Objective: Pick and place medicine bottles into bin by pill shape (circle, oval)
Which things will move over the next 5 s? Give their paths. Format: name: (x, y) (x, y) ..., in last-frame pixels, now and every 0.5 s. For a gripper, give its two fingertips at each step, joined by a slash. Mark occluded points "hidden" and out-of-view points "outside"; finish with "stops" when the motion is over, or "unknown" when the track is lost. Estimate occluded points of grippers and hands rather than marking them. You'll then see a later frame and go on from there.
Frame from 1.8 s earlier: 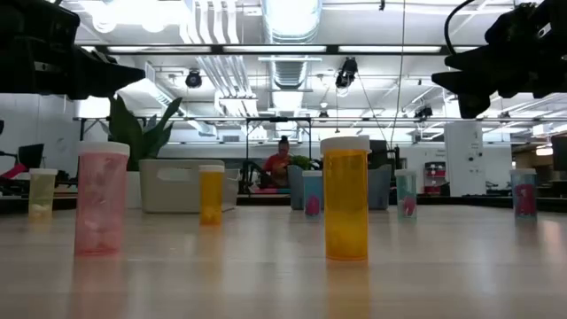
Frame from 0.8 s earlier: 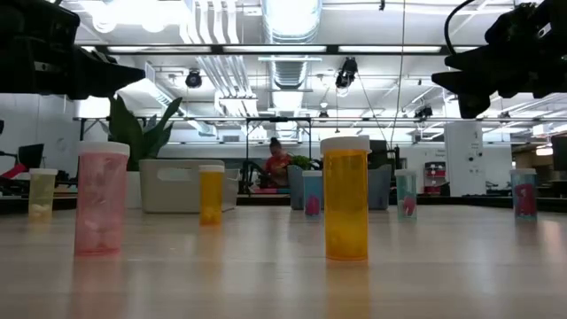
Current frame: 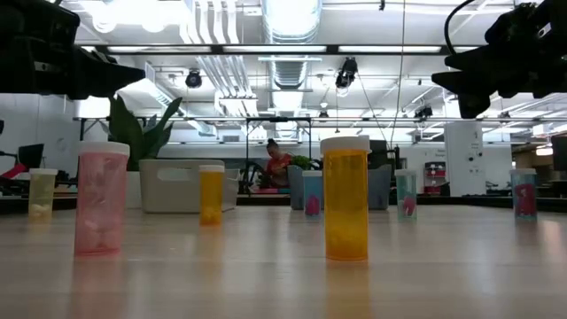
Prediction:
robot's left gripper: (141, 85)/(141, 85) (141, 85)/(141, 85) (141, 85)/(141, 85) (142, 46)/(142, 45) (140, 14)/(140, 13) outside outside outside stops
robot's right gripper: (442, 83)/(431, 96) (442, 83)/(431, 96) (437, 85)/(428, 98) (428, 89)/(424, 103) (422, 92)/(424, 104) (402, 47)/(404, 59) (364, 61)/(369, 69) (331, 102)/(334, 106) (317, 142)/(319, 142) (311, 172)/(314, 172) (307, 177)/(309, 176)

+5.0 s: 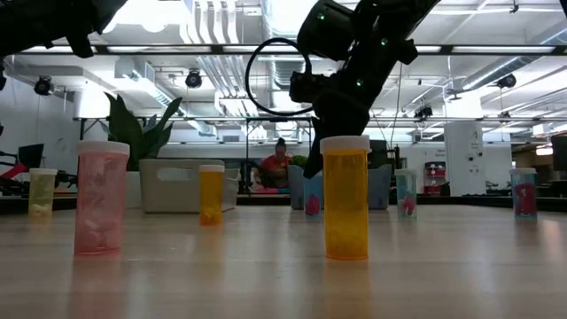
blue pill bottle: (313, 194) (313, 194) (313, 164) (317, 162) hidden hidden hidden hidden hidden hidden hidden
robot's left gripper: outside outside outside outside outside outside outside outside outside (241, 37)/(241, 36) (209, 104)/(209, 103)
robot's right gripper: (307, 177)/(309, 176) (309, 179)/(310, 178) (301, 130)/(304, 131) (314, 155)/(317, 155) (318, 175)/(322, 174) (318, 171)/(324, 169) (326, 136)/(330, 137) (351, 101)/(349, 104) (371, 81)/(369, 83) (381, 64)/(379, 65) (383, 70)/(381, 71)

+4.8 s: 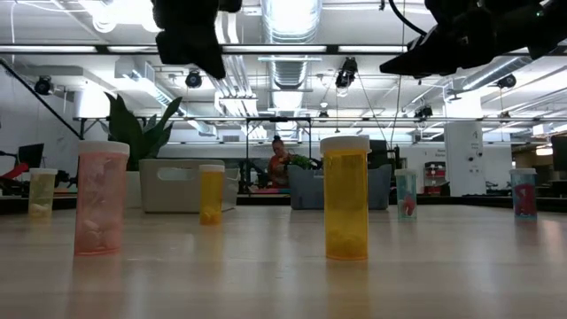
orange pill bottle: (211, 195) (211, 195) (211, 195) (218, 168) (224, 142) (229, 121) hidden hidden hidden hidden hidden
robot's left gripper: (218, 78)/(219, 78) (207, 122)/(207, 121) (214, 157)/(213, 158) (213, 173)/(210, 176) (216, 155)/(213, 157) (220, 113)/(223, 112) (203, 150)/(208, 151) (206, 162)/(212, 164) (210, 163)/(215, 165) (208, 169)/(213, 172) (208, 169)/(214, 171)

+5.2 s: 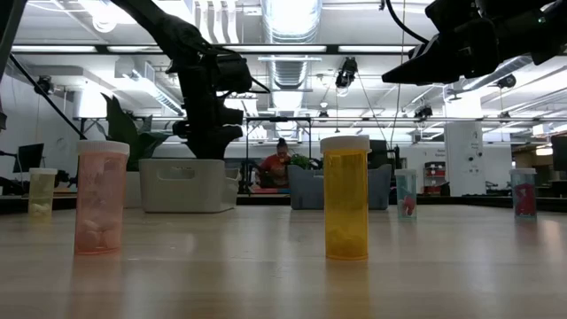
pale green pill bottle: (407, 195) (407, 195) (407, 195) (407, 195) (407, 195) (407, 195) (401, 188) (380, 164) (347, 134) (356, 157) hidden
robot's left gripper: (207, 169)/(215, 172) (211, 149)/(221, 152) (242, 74)/(248, 69) outside outside outside stops
robot's right gripper: (385, 78)/(382, 79) (386, 79)/(384, 81) (419, 87)/(415, 91) (422, 108)/(419, 112) (421, 147)/(411, 149) (405, 182)/(398, 179) (403, 183)/(398, 182) (375, 150)/(373, 152) (334, 117)/(335, 118) (346, 168)/(348, 167) (351, 183)/(352, 181)

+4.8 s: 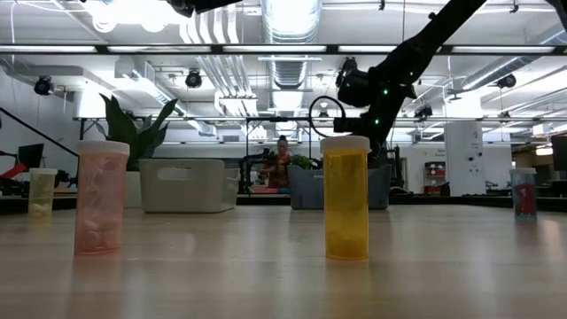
pink pill bottle: (101, 198) (101, 198) (101, 198) (101, 198) (101, 198) (101, 198) (101, 198) (110, 189) (155, 144) (201, 99) (206, 122)
robot's left gripper: outside outside outside (241, 8)/outside (252, 34)/(252, 12) (123, 60)/(98, 26) (72, 131)/(25, 108) (127, 158)/(105, 146) (125, 152)/(115, 147) (203, 81)/(203, 75) (209, 108)/(214, 107)
robot's right gripper: (349, 180)/(351, 179) (350, 181)/(353, 179) (352, 150)/(355, 149) (367, 113)/(368, 118) (378, 91)/(373, 100) (383, 99)/(377, 107) stops

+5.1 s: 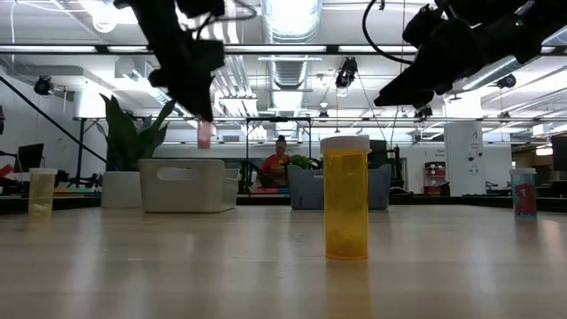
pink pill bottle: (205, 130) (205, 160) (208, 167) hidden hidden hidden hidden hidden hidden hidden hidden
robot's left gripper: (201, 120)/(207, 120) (201, 147)/(208, 147) (202, 168)/(208, 170) (202, 175)/(208, 176) (199, 171)/(209, 173) (202, 134)/(211, 134) (237, 72)/(245, 67) (238, 71)/(246, 68) (238, 71)/(246, 68) (239, 70)/(247, 66) (242, 57)/(248, 52)
robot's right gripper: (380, 94)/(375, 103) (378, 99)/(373, 106) (373, 104)/(368, 111) (373, 104)/(368, 111) (373, 103)/(369, 112) (398, 113)/(398, 125) (469, 127)/(479, 137) (507, 147)/(521, 151) (516, 176)/(526, 173) (516, 177)/(520, 176) (506, 159)/(512, 158)

